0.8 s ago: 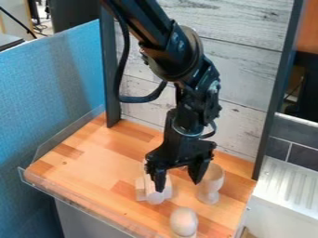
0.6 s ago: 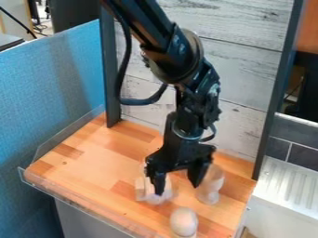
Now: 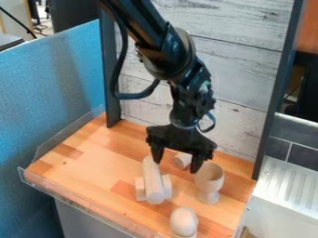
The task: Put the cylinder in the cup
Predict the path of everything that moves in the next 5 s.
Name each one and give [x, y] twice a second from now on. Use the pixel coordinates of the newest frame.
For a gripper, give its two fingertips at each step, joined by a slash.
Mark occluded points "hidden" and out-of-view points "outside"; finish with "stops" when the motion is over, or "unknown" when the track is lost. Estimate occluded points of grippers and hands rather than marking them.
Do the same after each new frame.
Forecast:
short wooden cylinder: [183, 160] [183, 160] [183, 160] [183, 160] [183, 160] [183, 160] [182, 159] [179, 153] [179, 153] [191, 157] [203, 161]
black robot gripper: [157, 163]/[193, 173] [154, 146]/[186, 157] [151, 148]/[181, 160] [154, 155]/[181, 166] [159, 160]/[185, 172] [164, 160]/[187, 170] [171, 160]/[189, 167] [167, 154]/[186, 161] [167, 155]/[187, 160] [179, 158]/[199, 164] [191, 162]/[211, 168]

